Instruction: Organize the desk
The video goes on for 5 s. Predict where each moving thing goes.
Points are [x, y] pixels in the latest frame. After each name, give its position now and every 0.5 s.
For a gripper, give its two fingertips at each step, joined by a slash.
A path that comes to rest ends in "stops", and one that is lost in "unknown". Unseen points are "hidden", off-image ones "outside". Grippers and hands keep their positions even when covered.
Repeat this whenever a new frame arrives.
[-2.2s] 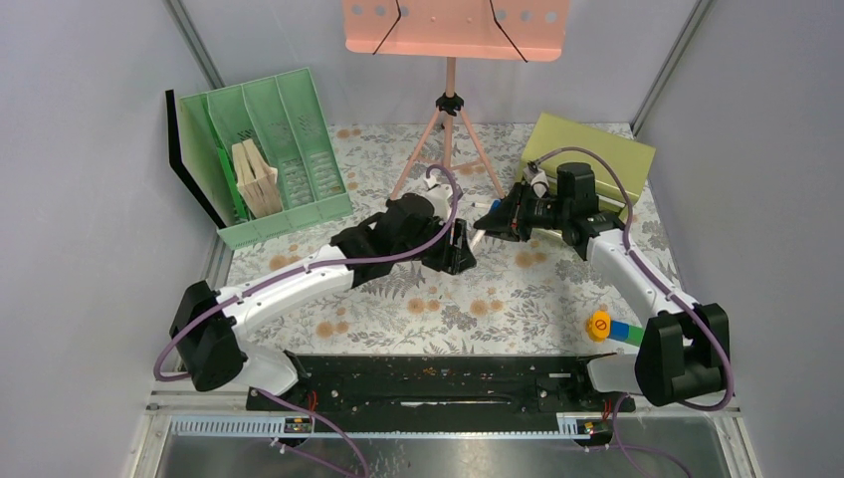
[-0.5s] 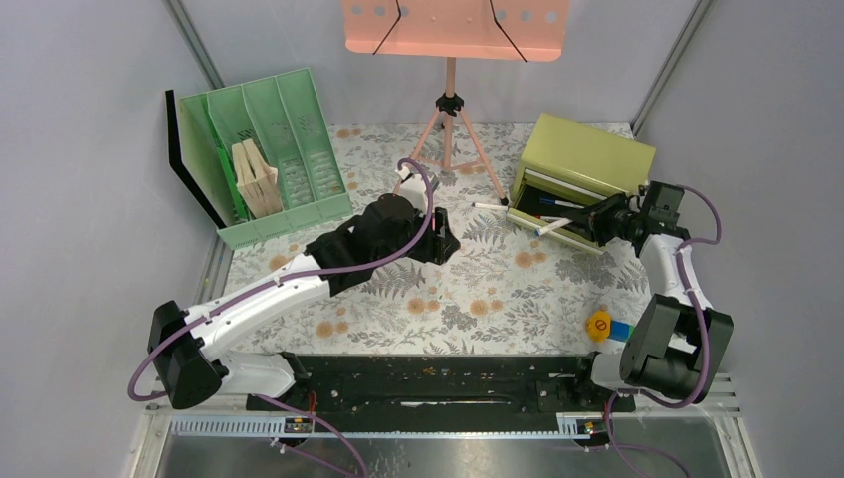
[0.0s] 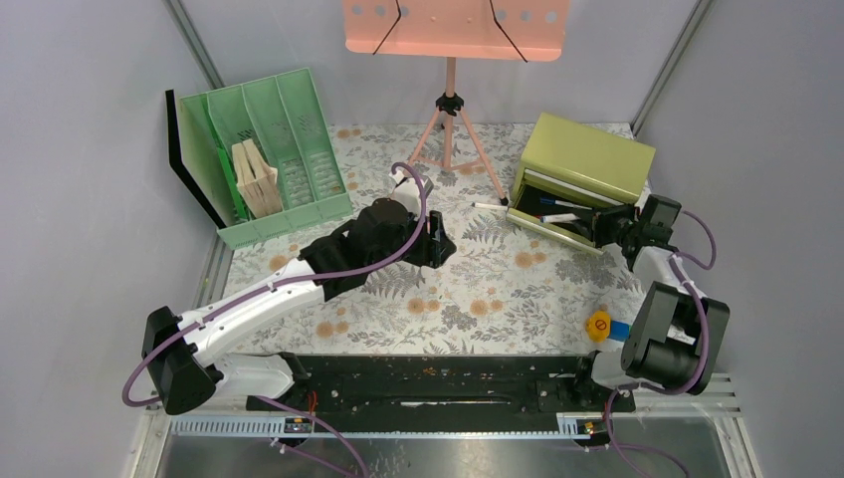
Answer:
robot's left gripper: [436, 241]/[454, 247] [436, 243]/[455, 248] [439, 244]/[458, 249] [441, 244]/[460, 249] [460, 228]/[480, 236] [480, 219]/[503, 225] [473, 199]/[489, 196] [482, 193]/[485, 192] [477, 202]/[480, 200] [475, 218]/[478, 216] [469, 230]/[487, 226]
robot's right gripper: [573, 211]/[572, 216] [578, 205]/[577, 210] [581, 197]/[576, 220] [575, 207]/[573, 230] [563, 231]/[566, 253] [559, 240]/[563, 262] stops

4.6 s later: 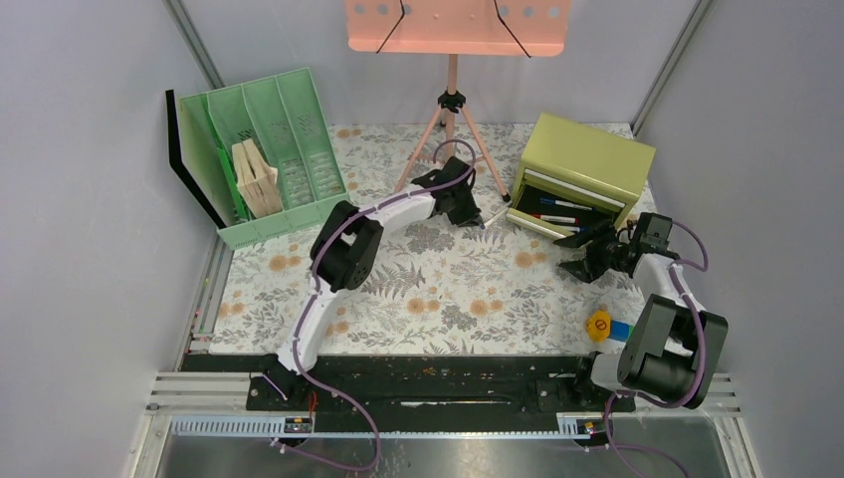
white pen: [496, 218] [498, 218] hidden hidden hidden hidden [457, 276] [446, 275] [452, 265] [458, 255] [463, 245]
robot's left gripper: [477, 224]/[481, 222] [469, 230]/[487, 228] [477, 225]/[494, 228] [484, 223]/[490, 226] [475, 246]/[478, 247] [447, 272]/[463, 282] [459, 277]/[463, 279] [447, 276]/[451, 278] [452, 251]/[456, 252] [458, 248]/[461, 248] [462, 248]/[465, 247]
robot's right gripper: [555, 241]/[561, 263] [555, 240]/[561, 262] [555, 240]/[561, 262] [556, 238]/[562, 260] [557, 236]/[562, 257] [558, 233]/[564, 255] [555, 235]/[564, 264] [550, 240]/[560, 270] [525, 211]/[539, 236] [478, 211]/[488, 226] [462, 218]/[465, 224]

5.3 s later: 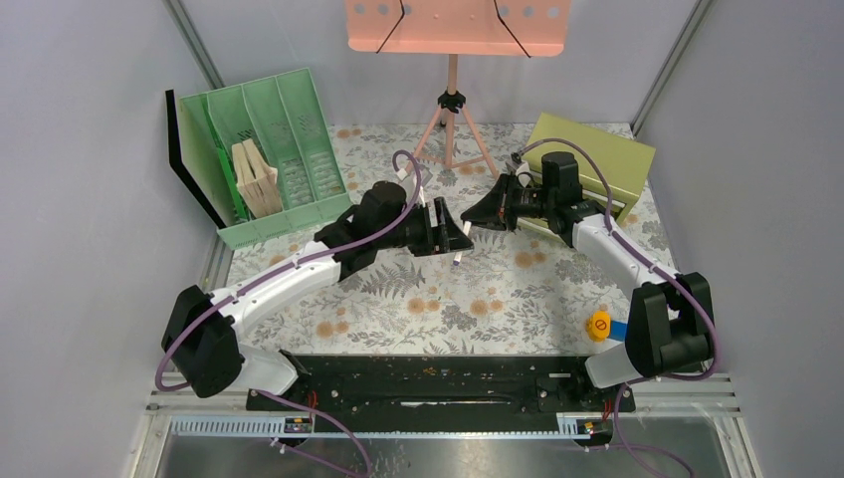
white pen: [462, 243] [464, 242] [506, 227] [544, 223] [562, 221] stops
robot's left gripper: [453, 247]/[472, 244] [438, 247]/[467, 242] [417, 234]/[448, 231] [420, 233]/[450, 230] [426, 237]/[455, 234] [430, 238]/[458, 236] [427, 243]/[455, 240] [419, 241]/[449, 239] [353, 218]/[394, 217] [348, 224]/[389, 219] [366, 228]/[405, 221]
robot's right gripper: [461, 218]/[462, 220] [461, 218]/[462, 219] [510, 208]/[511, 210] [557, 209]/[557, 211] [582, 212]/[582, 214] [587, 215]/[586, 217] [593, 196]/[585, 229] [587, 196]/[582, 230] [572, 217]/[569, 250] [560, 242]/[558, 267] [557, 259]/[557, 260]

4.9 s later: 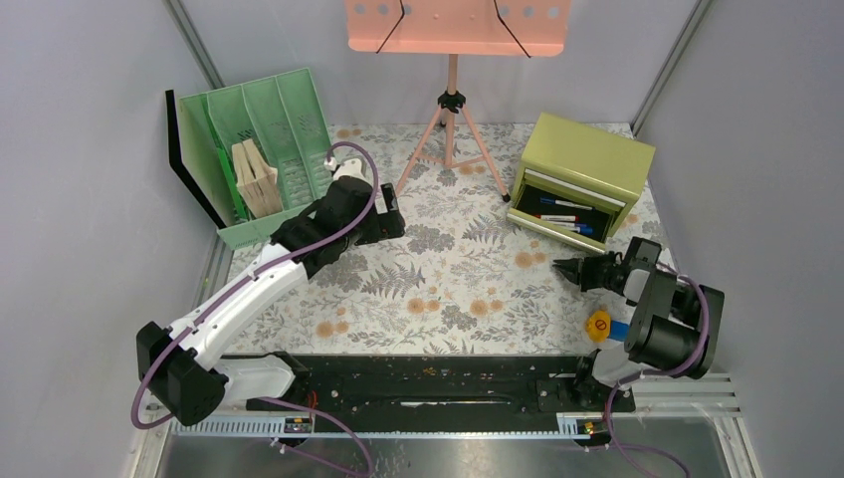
olive green cabinet drawer: [564, 213] [567, 208] [569, 202] [572, 196] [572, 193] stops
robot's left gripper: [363, 229]/[402, 221] [374, 227]/[412, 220] [376, 236]/[413, 228] [377, 240]/[413, 231] [374, 242]/[411, 233] [375, 244]/[411, 235] [377, 244]/[412, 236] [379, 242]/[413, 234] [377, 246]/[412, 238] [376, 251]/[410, 241] [378, 255]/[409, 240]
robot's right gripper: [556, 260]/[555, 263] [565, 243]/[565, 244] [569, 231]/[569, 232] [576, 221]/[576, 221] [578, 215]/[578, 216] [572, 230]/[572, 232] [573, 229]/[573, 229] [576, 214]/[576, 214] [570, 204]/[570, 204] [566, 206]/[565, 207] [562, 208]/[561, 240]

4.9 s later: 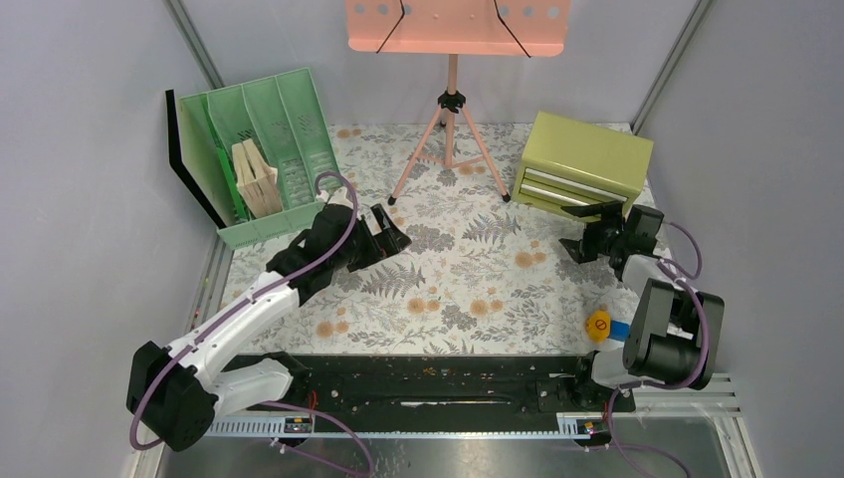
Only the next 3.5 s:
robot's left gripper: [378, 254]/[409, 240] [377, 258]/[404, 241] [343, 252]/[371, 236] [303, 218]/[340, 207] [299, 219]/[337, 215] [292, 239]/[330, 236] [294, 235]/[332, 234] [290, 229]/[327, 227]
robot's right gripper: [563, 207]/[561, 238] [560, 218]/[565, 251] [574, 230]/[596, 258] [586, 231]/[612, 257] [589, 236]/[618, 257] [585, 238]/[615, 254] [564, 228]/[596, 236] [542, 231]/[576, 230]

